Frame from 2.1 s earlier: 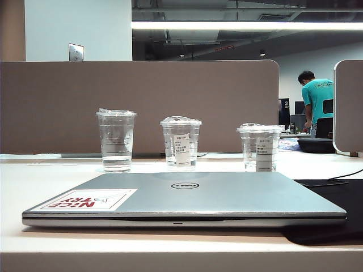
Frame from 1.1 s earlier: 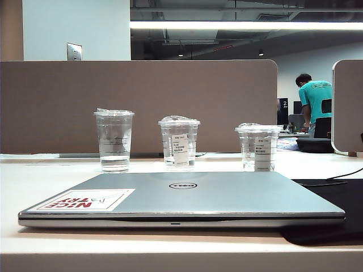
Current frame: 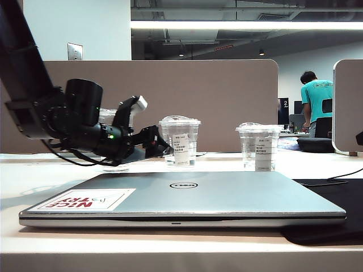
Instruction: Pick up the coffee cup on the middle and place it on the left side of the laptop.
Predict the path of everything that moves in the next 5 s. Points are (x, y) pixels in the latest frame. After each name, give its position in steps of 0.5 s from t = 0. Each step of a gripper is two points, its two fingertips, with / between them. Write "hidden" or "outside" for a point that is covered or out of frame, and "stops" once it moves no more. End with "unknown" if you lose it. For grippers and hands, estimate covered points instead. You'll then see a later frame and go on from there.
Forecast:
clear lidded cup with white label: (180, 143) (181, 143) (184, 142) (184, 142) (185, 142) (188, 135) (190, 126) (189, 126) (185, 126) (176, 128) (150, 123)
robot's left gripper: (151, 154)/(175, 150) (169, 156)/(189, 151) (179, 150)/(198, 146) (180, 156)/(200, 152) (181, 153)/(199, 151) (185, 153)/(201, 151) (183, 132)/(198, 129) (184, 135)/(199, 131) (183, 135)/(197, 130) (171, 136)/(183, 131) (137, 133)/(145, 125)

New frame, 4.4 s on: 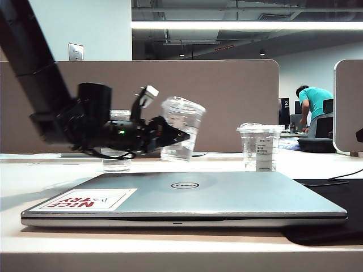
clear lidded cup with white label: (181, 129) (155, 124) (128, 119) (94, 119) (63, 134) (45, 146) (37, 155) stops
robot's left gripper: (177, 139)/(189, 135) (136, 130)/(145, 122) (130, 132)/(139, 123) (96, 134)/(107, 126) (49, 154)/(70, 147) (35, 157)/(61, 155) (30, 170)/(58, 168) (28, 168)/(60, 163) (13, 153)/(47, 148) (6, 148)/(38, 138) (26, 120)/(29, 118)

